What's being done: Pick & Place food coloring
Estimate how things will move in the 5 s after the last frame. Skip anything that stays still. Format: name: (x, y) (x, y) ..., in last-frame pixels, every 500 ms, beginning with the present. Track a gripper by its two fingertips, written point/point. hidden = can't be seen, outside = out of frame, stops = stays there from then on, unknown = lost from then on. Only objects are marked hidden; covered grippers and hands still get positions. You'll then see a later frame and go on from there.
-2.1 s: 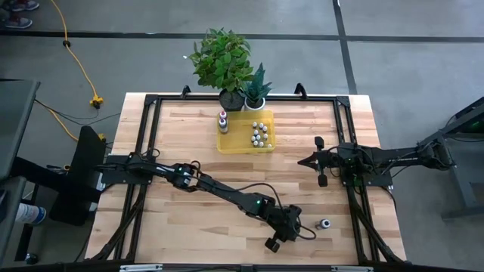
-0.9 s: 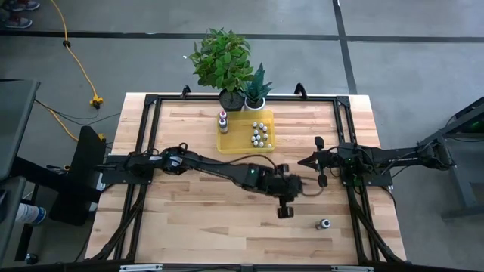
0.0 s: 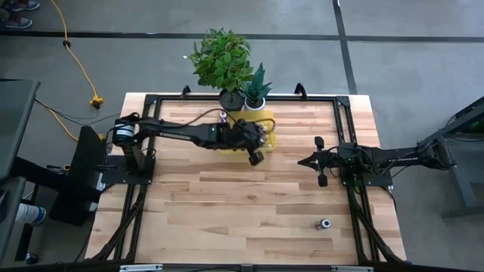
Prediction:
robot's left gripper: (262, 141)/(263, 143) (252, 123)/(253, 124) (249, 124)/(250, 125) (252, 128)/(253, 129) (250, 128)/(252, 129) (251, 130)/(252, 131) (251, 129)/(253, 132) (251, 129)/(253, 133) (259, 124)/(262, 128) (280, 131)/(280, 138) (294, 176)/(291, 183)

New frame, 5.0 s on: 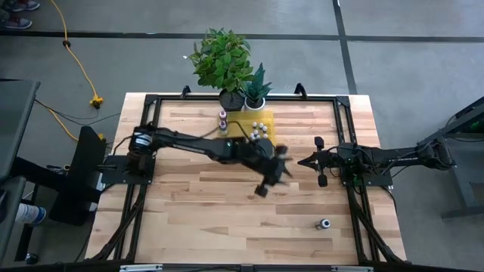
robot's left gripper: (294, 176)/(291, 183) (306, 217)/(302, 223) (320, 219)/(316, 229) (321, 215)/(315, 229) (322, 218)/(316, 231) (326, 220)/(321, 235) (326, 218)/(322, 233) (328, 214)/(325, 229) (327, 215)/(323, 229) (328, 213)/(324, 228) (324, 217)/(320, 231)

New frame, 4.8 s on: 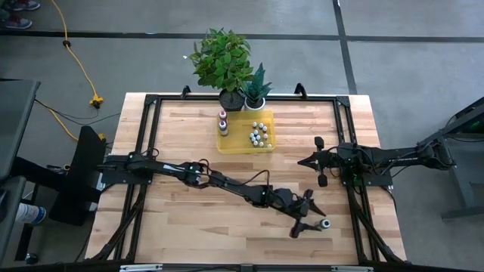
robot's left gripper: (326, 216)/(321, 230) (321, 216)/(318, 229) (320, 215)/(317, 228) (323, 221)/(322, 222) (313, 213)/(313, 213) (258, 171)/(258, 171) (224, 147)/(224, 147) (206, 145)/(206, 145) (198, 144)/(198, 144) (191, 146)/(191, 146) (192, 151)/(192, 151)

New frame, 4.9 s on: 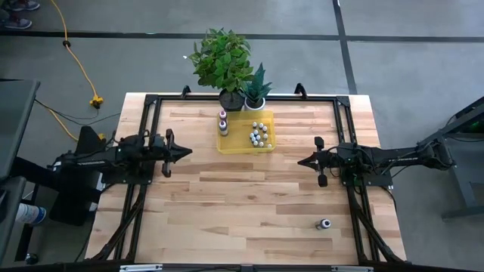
robot's right gripper: (298, 163)/(298, 163) (298, 163)/(298, 163) (298, 163)/(298, 163) (298, 163)/(298, 163) (298, 159)/(298, 159) (302, 152)/(302, 152) (312, 139)/(312, 139) (331, 142)/(332, 141) (334, 151)/(343, 146) (332, 153)/(342, 148) (331, 157)/(342, 155)

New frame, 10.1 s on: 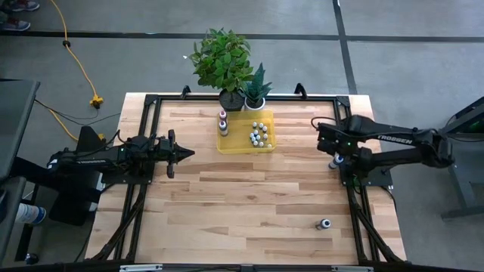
robot's right gripper: (335, 156)/(345, 160) (337, 156)/(347, 161) (337, 156)/(347, 161) (338, 155)/(347, 160) (335, 156)/(345, 161) (334, 155)/(343, 161) (333, 157)/(341, 161) (334, 155)/(340, 158) (334, 154)/(339, 157) stops

